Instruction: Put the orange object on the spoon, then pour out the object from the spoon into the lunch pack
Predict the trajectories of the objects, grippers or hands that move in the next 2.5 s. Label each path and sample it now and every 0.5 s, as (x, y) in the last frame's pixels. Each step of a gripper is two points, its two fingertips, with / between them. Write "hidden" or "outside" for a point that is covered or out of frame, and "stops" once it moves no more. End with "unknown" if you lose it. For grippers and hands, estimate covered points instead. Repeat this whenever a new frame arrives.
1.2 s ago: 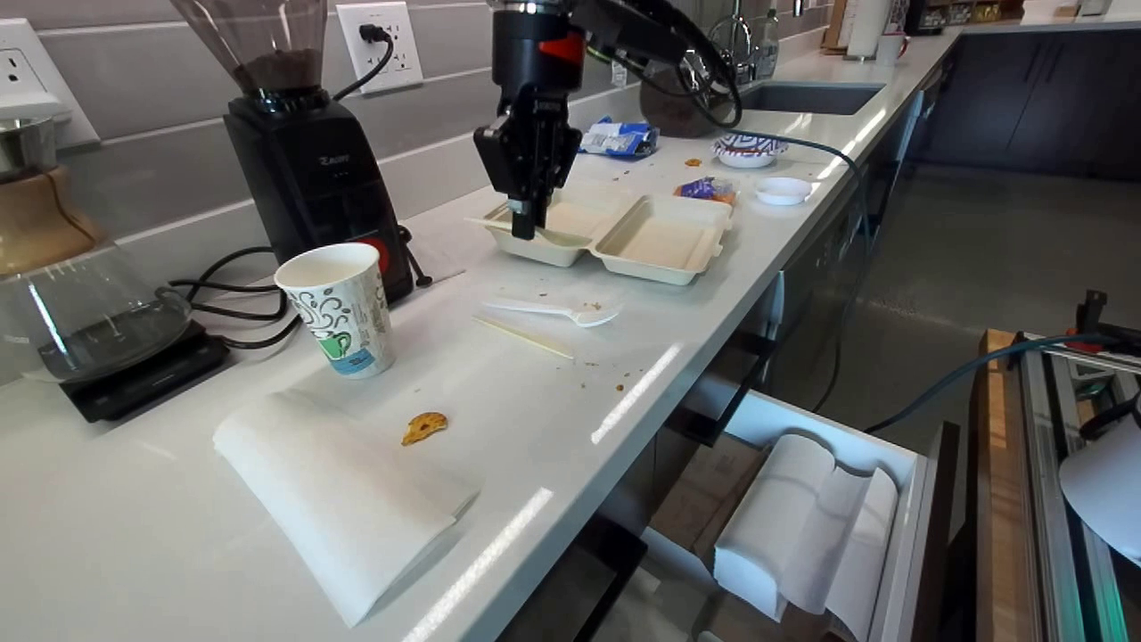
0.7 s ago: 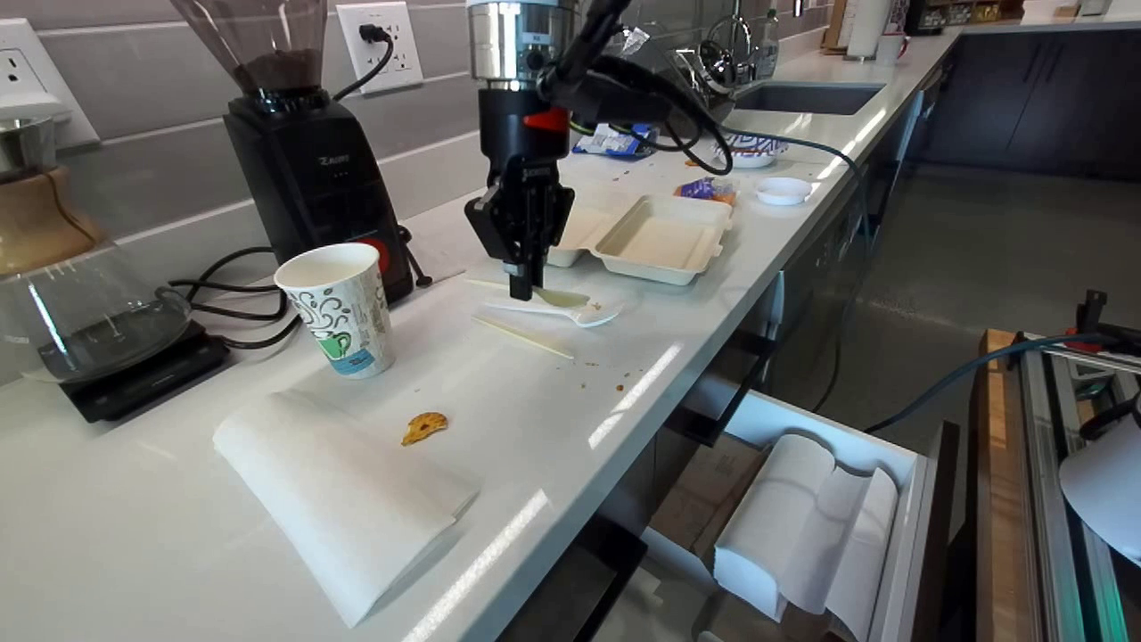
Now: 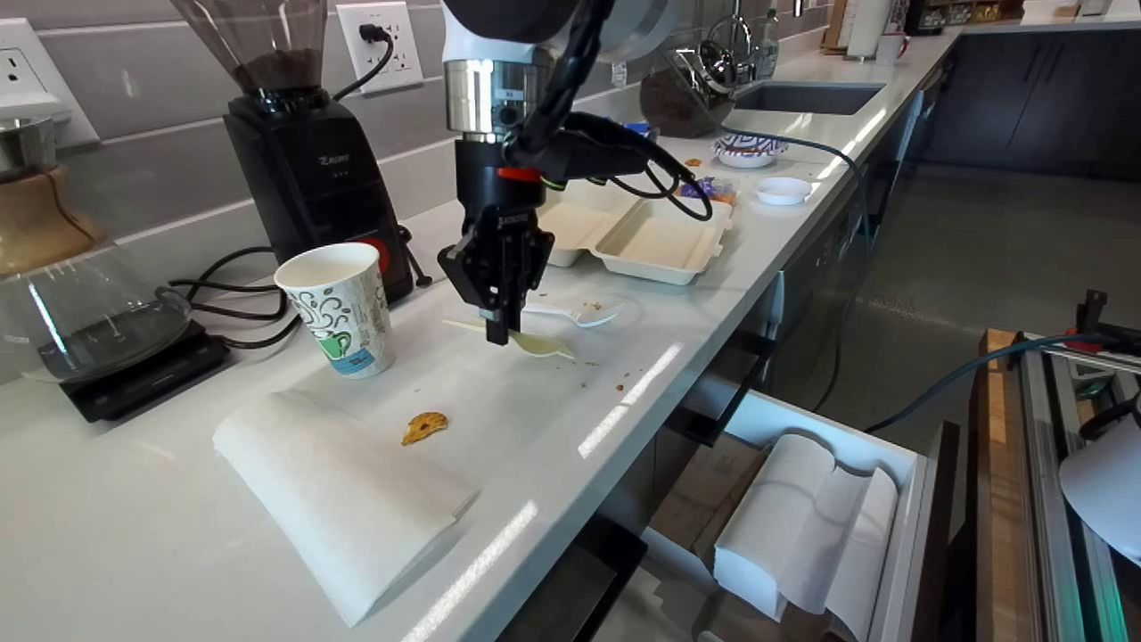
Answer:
pale yellow plastic spoon: (512, 339) (513, 352) (513, 366) stops
gripper: (510, 335)/(502, 340) (511, 341)/(496, 348) (530, 318)/(483, 340) (553, 258)/(499, 278) (604, 197)/(557, 216) (614, 191)/(569, 211)

